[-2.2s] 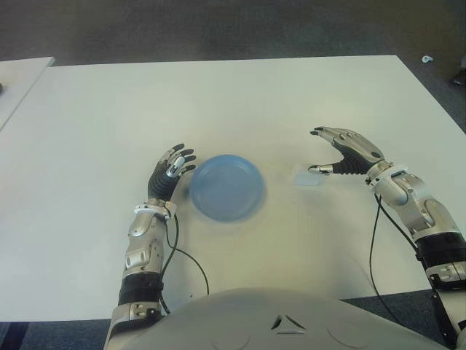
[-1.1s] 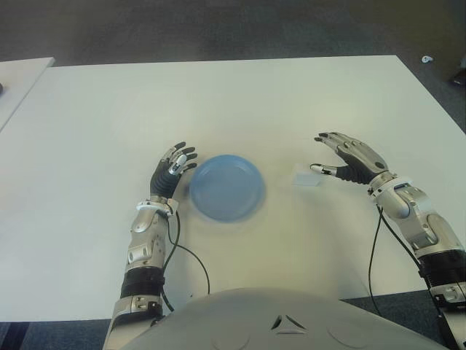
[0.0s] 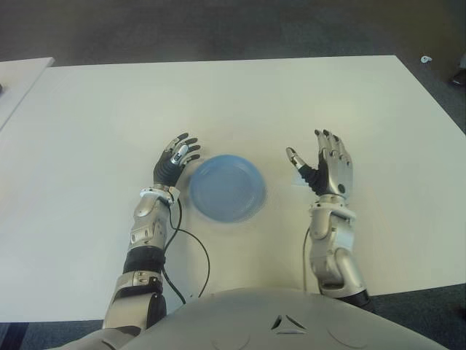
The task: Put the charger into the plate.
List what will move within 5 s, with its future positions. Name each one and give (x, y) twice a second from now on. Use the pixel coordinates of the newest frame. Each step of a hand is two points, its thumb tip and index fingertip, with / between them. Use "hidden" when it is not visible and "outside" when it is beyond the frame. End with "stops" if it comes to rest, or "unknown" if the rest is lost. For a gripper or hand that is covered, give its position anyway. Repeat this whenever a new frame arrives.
right robot hand: (288, 149)/(316, 131) (292, 158)/(323, 147) (299, 164)/(333, 154) (296, 169)/(332, 159) (293, 173)/(330, 162) (291, 172)/(328, 161) (285, 169)/(323, 156) (282, 168)/(318, 154) (278, 166)/(314, 151) stops

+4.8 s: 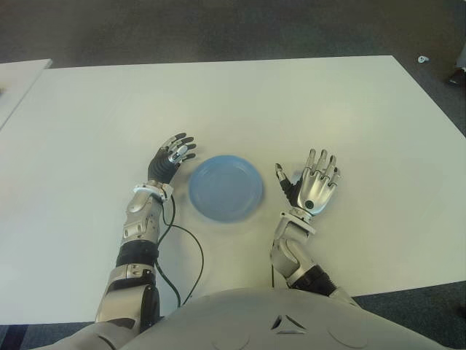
white charger: (307, 175) (307, 175) (307, 175) (307, 174) (305, 172) (302, 169) (299, 167) (296, 162) (293, 158) stops
left robot hand: (186, 147)/(186, 134) (184, 147)/(184, 135) (181, 148)/(183, 136) (179, 148)/(181, 136) (179, 149)/(179, 137) (179, 150)/(179, 138) (178, 151)/(178, 139) stops
right robot hand: (277, 164)/(313, 149) (280, 160)/(316, 147) (282, 156)/(318, 145) (284, 153)/(319, 144) (282, 151)/(317, 141) (279, 149)/(313, 139) (277, 147)/(310, 137) (274, 148)/(306, 138) (273, 149)/(303, 138) (272, 151)/(302, 138) (271, 152)/(300, 139)

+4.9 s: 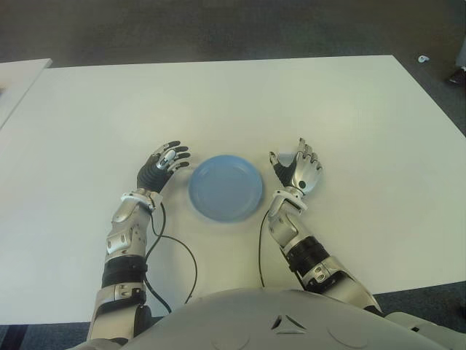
white charger: (291, 157) (290, 157) (284, 156) (279, 156) (277, 154) (276, 153) (275, 153) (278, 155) (278, 159) (264, 168) (256, 160)
right robot hand: (271, 152)/(301, 139) (270, 152)/(296, 145) (267, 151)/(292, 144) (263, 151)/(288, 142) (261, 149)/(286, 141) (260, 148)/(284, 139) (259, 148)/(284, 139) (262, 149)/(288, 141) (261, 153)/(287, 144) (247, 162)/(273, 148) (237, 157)/(262, 140)

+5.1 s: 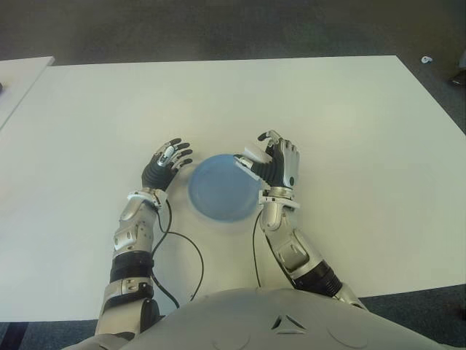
white charger: (254, 159) (242, 159) (235, 166) (229, 172) (220, 171) (213, 171) stops
right robot hand: (234, 156)/(258, 139) (222, 155)/(243, 134) (216, 164)/(234, 144) (212, 171)/(227, 152) (207, 169)/(223, 147) (201, 165)/(216, 139) (196, 165)/(209, 138) (203, 158)/(216, 134) (230, 140)/(242, 122) (276, 135)/(291, 121) (291, 144)/(305, 130)

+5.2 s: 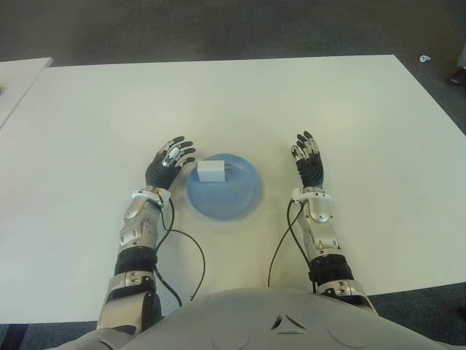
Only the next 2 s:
right robot hand: (293, 147)/(305, 132) (285, 145)/(295, 129) (278, 142)/(287, 126) (274, 140)/(284, 124) (272, 139)/(282, 123)

